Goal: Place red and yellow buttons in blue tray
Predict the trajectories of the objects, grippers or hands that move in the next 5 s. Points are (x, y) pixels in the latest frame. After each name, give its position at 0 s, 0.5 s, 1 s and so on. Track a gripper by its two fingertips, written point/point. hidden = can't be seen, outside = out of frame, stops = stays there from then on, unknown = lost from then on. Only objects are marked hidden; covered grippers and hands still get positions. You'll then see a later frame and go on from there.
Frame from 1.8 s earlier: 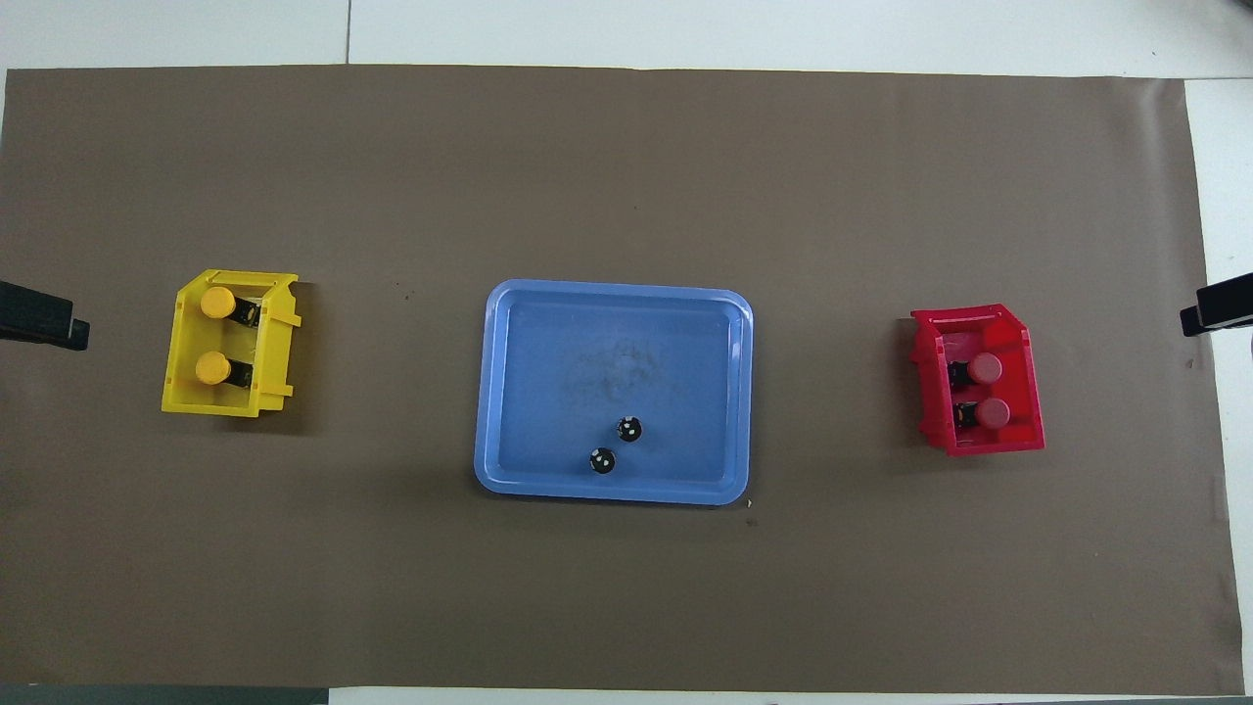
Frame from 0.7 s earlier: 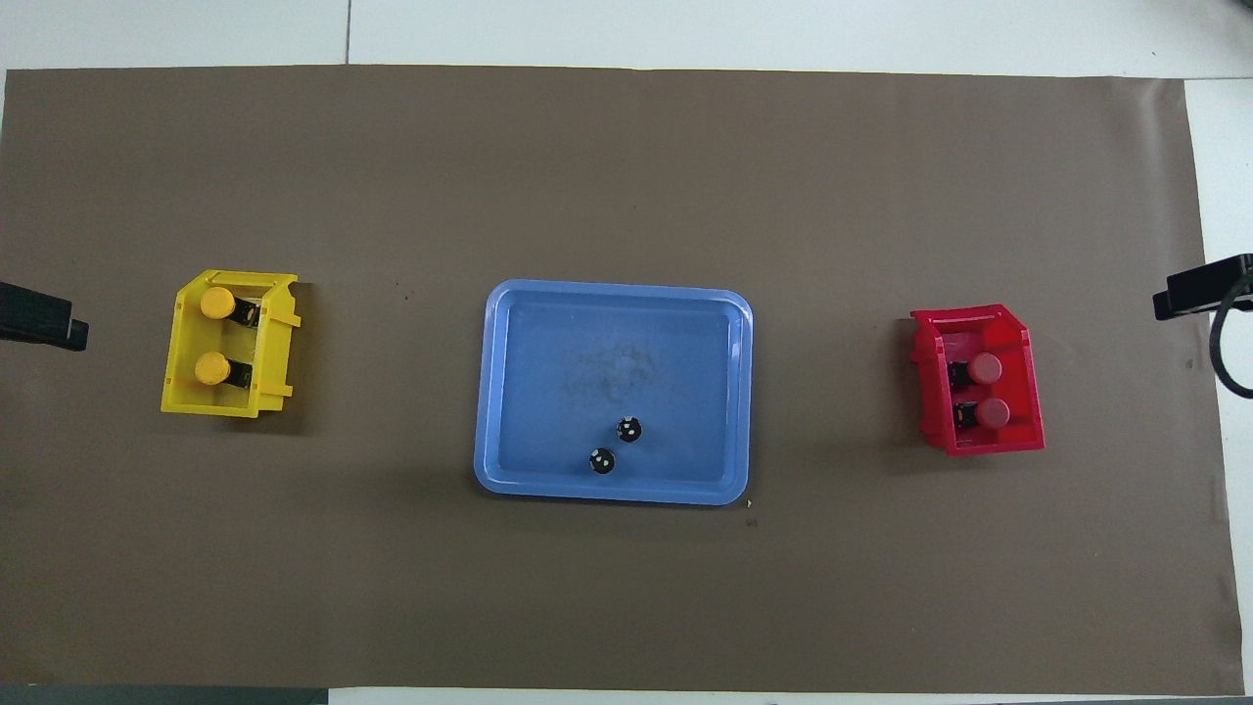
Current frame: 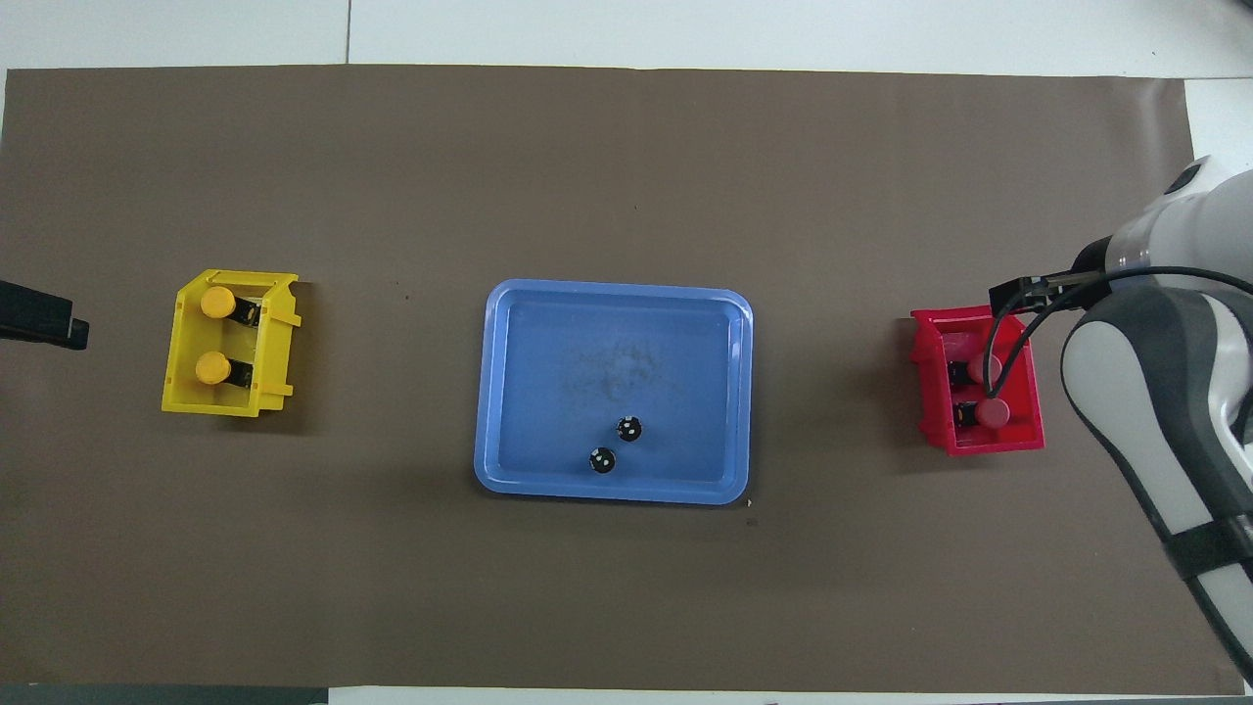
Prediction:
red button: (977, 370) (977, 370) (977, 370) (977, 370) (980, 358) (984, 340) (981, 278) (798, 309) (634, 337) hidden (629, 356)
robot's left gripper: (72, 335)/outside (72, 335)/outside (72, 336)/outside (72, 336)/outside (77, 334)/outside (77, 339)/outside (149, 330)/(56, 333) (202, 300)/(140, 302) (230, 293)/(174, 294) (246, 305)/(194, 307) (233, 298)/(201, 298)
robot's right gripper: (1061, 303)/(993, 310) (1014, 328)/(960, 335) (1007, 345)/(956, 351) (1006, 356)/(958, 361) (997, 362)/(963, 365) (1023, 330)/(989, 333) (993, 262)/(954, 265) (718, 293)/(681, 289) (656, 333)/(623, 328) (649, 353)/(616, 349) (711, 294)/(646, 284)

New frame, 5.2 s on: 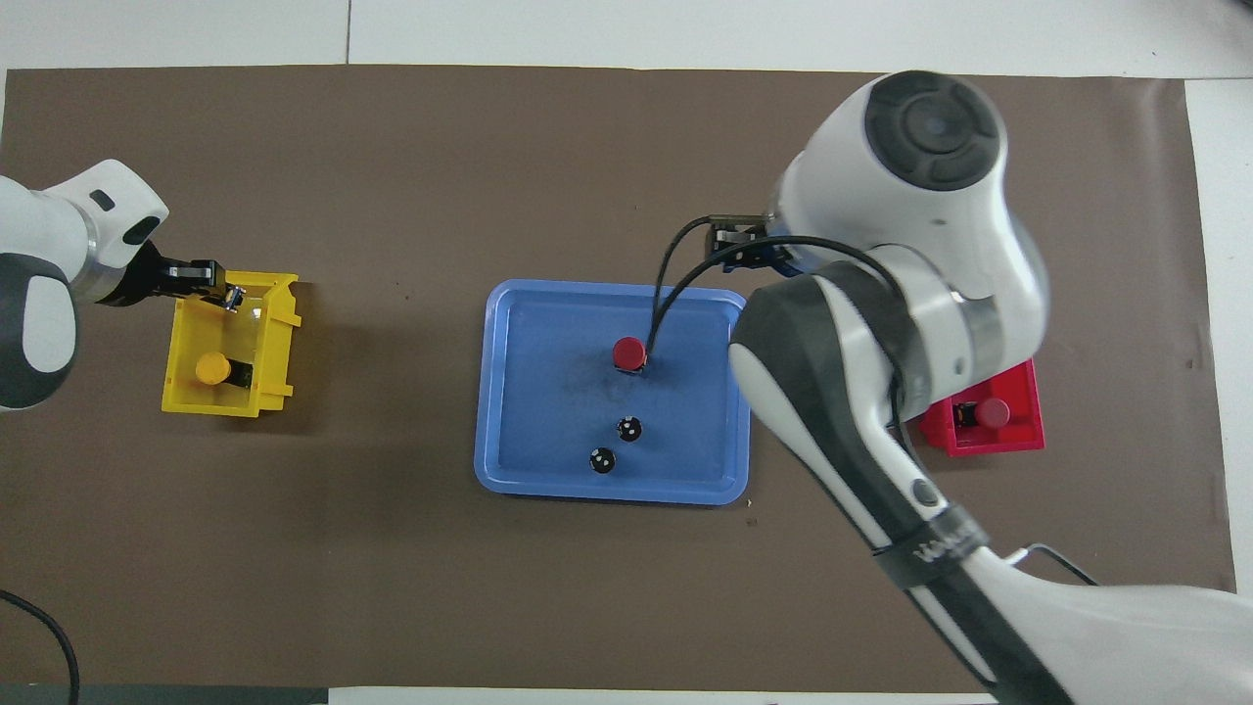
red button: (985, 413) (985, 413) (985, 413) (985, 413) (986, 412) (1007, 379) (914, 323) (742, 313) (707, 337) hidden hidden
yellow button: (212, 292) (302, 280) (489, 319) hidden hidden (566, 354) stops
robot's left gripper: (213, 285)/(179, 286) (314, 270)/(278, 270) (513, 313)/(480, 320) (573, 346)/(543, 355) (581, 342)/(540, 355) (524, 338)/(447, 356) (284, 337)/(186, 333) (151, 341)/(45, 339) (162, 312)/(63, 314) (201, 325)/(140, 326) (221, 353)/(170, 353)
robot's right gripper: (817, 267)/(745, 262) (1046, 341)/(977, 349) (1026, 384)/(970, 392) (1019, 390)/(967, 399) (1012, 406)/(966, 414) (1012, 398)/(981, 403) (986, 292)/(950, 297) (736, 316)/(701, 314) (724, 334)/(692, 331) (723, 350)/(691, 348) (735, 341)/(681, 337)

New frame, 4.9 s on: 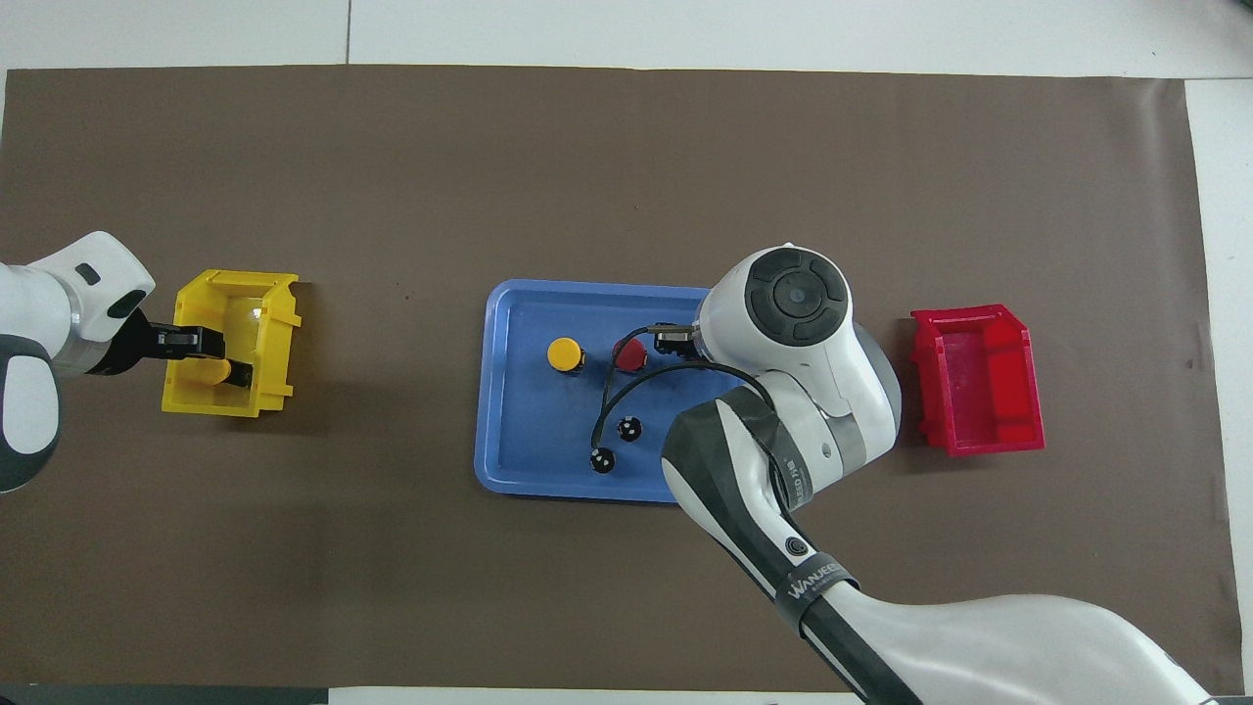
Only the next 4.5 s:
yellow button: (221, 370) (221, 370) (209, 359) (311, 332) (440, 345) (506, 360) stops
robot's left gripper: (215, 347)/(164, 348) (230, 359)/(180, 359) (222, 358)/(189, 358) (281, 298)/(243, 303) (482, 335)/(447, 341) (521, 350)/(489, 355) (521, 348)/(490, 353) (534, 340)/(471, 351) (456, 328)/(369, 338) (207, 353)/(104, 348)
robot's right gripper: (728, 349)/(684, 346) (867, 269)/(783, 256) (1124, 289)/(1017, 274) outside/(1176, 301) outside/(1173, 313) outside/(1166, 315) outside/(1146, 316) stops

